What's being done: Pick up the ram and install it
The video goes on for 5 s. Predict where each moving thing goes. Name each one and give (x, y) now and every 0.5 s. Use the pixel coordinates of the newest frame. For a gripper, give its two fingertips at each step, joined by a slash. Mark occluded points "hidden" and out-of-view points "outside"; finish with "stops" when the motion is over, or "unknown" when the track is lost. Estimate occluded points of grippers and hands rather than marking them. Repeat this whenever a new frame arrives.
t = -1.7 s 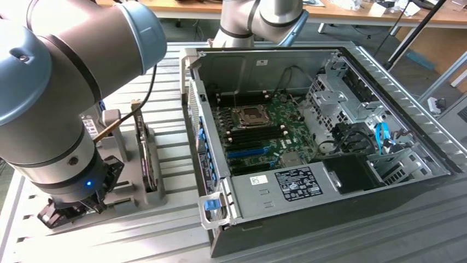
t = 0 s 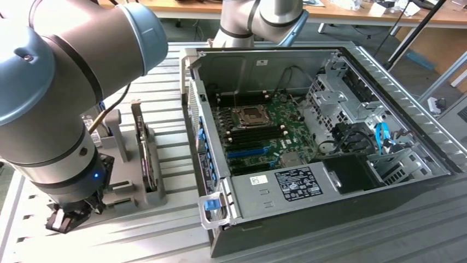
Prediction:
black two-finger gripper: (82, 215)/(92, 200) (83, 216)/(91, 200) (85, 216)/(91, 201) (86, 217)/(90, 201) stops

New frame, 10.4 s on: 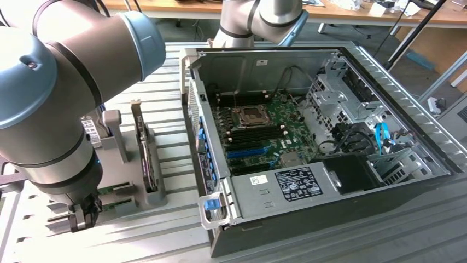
green RAM stick: (90, 213) (89, 211) (89, 210) (87, 209) (86, 207) (84, 205) (82, 203) (79, 200) (75, 197) (72, 194) (70, 191)
black two-finger gripper: (89, 212)/(88, 210) (88, 210)/(87, 208) (87, 208)/(86, 206) (86, 207)/(85, 205) (85, 206)/(84, 204) (83, 204)/(82, 202) (80, 202)/(80, 200) (77, 199)/(77, 197) (74, 195)/(73, 193) (71, 192)/(70, 190) (68, 189)/(67, 187)

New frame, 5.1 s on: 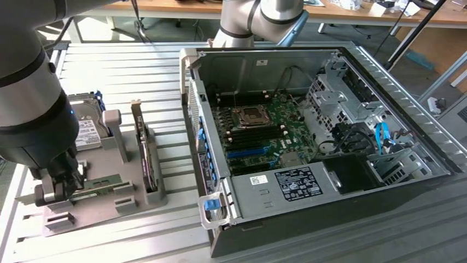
green RAM stick: (69, 190) (66, 186) (63, 183) (60, 180) (57, 177) (53, 174) (49, 170) (45, 167) (42, 163) (38, 160) (36, 158)
black two-finger gripper: (67, 188)/(66, 186) (63, 185)/(63, 183) (60, 181)/(59, 179) (57, 178)/(56, 176) (54, 175)/(53, 173) (50, 172)/(49, 169) (46, 168)/(45, 166) (42, 164)/(41, 162) (38, 161)/(37, 159) (34, 158)/(34, 156) (32, 156)/(31, 153)

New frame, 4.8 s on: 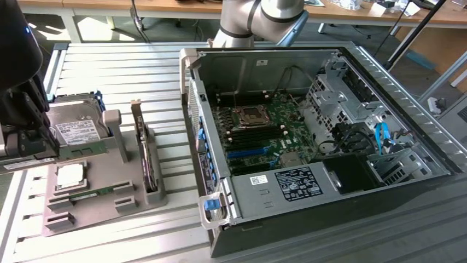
green RAM stick: (36, 158) (36, 158) (45, 157) (61, 156) (72, 154) (83, 153) (95, 151) (109, 150) (122, 148) (137, 146) (153, 145)
black two-finger gripper: (32, 156)/(31, 153) (32, 156)/(31, 153) (41, 155)/(41, 152) (57, 153)/(56, 150) (69, 151)/(68, 149) (81, 150)/(80, 148) (93, 148)/(93, 146) (108, 147)/(107, 144) (123, 145)/(122, 143) (138, 143)/(137, 141) (155, 141)/(154, 139)

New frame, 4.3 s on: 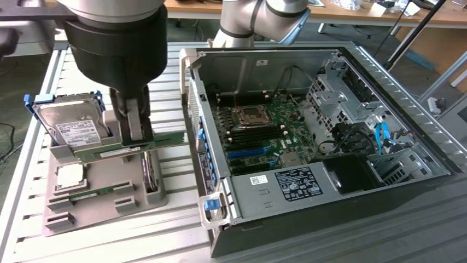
green RAM stick: (131, 147) (147, 145) (163, 144) (179, 142) (195, 140) (210, 138) (223, 137) (239, 135) (261, 132) (275, 130) (288, 129)
black two-finger gripper: (131, 144)/(131, 142) (148, 142)/(147, 140) (165, 140)/(164, 138) (181, 138)/(180, 136) (197, 137)/(197, 134) (213, 134)/(212, 132) (227, 133)/(226, 131) (244, 131)/(242, 129) (266, 128)/(265, 126) (281, 127)/(280, 124) (295, 125)/(293, 123)

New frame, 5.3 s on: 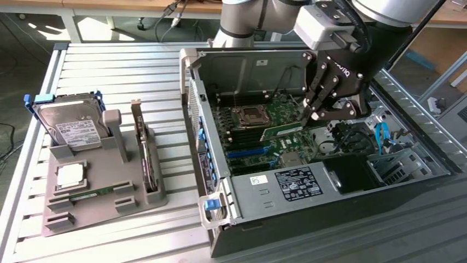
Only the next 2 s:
green RAM stick: (296, 128) (304, 127) (312, 126) (320, 125) (325, 124)
black two-finger gripper: (303, 124)/(301, 122) (311, 123)/(309, 121) (319, 123)/(317, 120) (327, 122)/(325, 120) (331, 121)/(330, 119)

